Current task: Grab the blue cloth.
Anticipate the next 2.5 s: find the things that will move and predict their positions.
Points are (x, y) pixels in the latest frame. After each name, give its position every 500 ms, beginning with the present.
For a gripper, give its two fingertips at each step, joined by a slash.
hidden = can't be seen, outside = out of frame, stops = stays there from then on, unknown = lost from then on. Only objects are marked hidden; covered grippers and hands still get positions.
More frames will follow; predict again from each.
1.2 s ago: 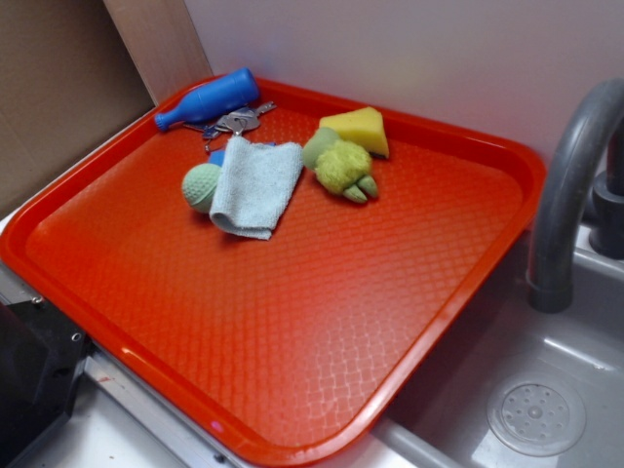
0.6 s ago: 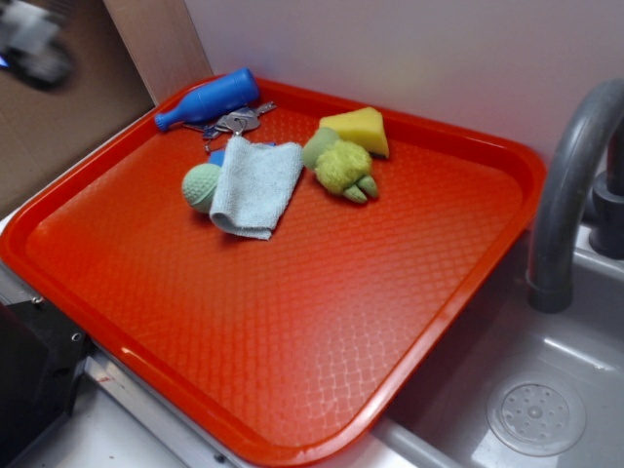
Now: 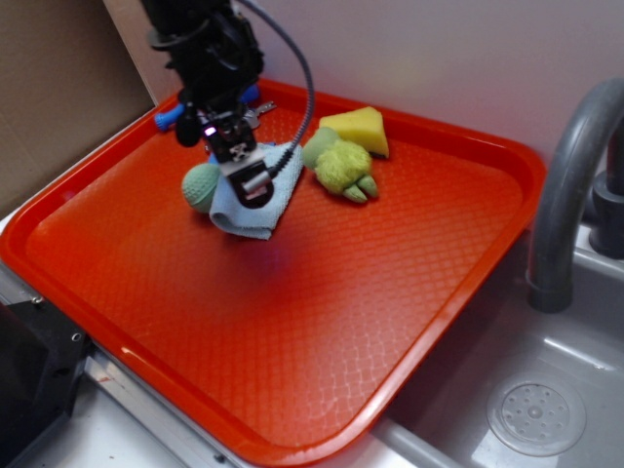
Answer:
light blue cloth: (254, 187) (254, 187) (250, 185) (248, 179) (226, 170) (204, 162)
green dimpled ball: (206, 187) (206, 187) (206, 183) (204, 181) (186, 195) (168, 208)
robot's right gripper: (232, 141)/(261, 176) (228, 139)/(255, 176) (235, 163)/(254, 187) (232, 168)/(244, 181) (229, 169)/(239, 179) (177, 106)/(189, 114)

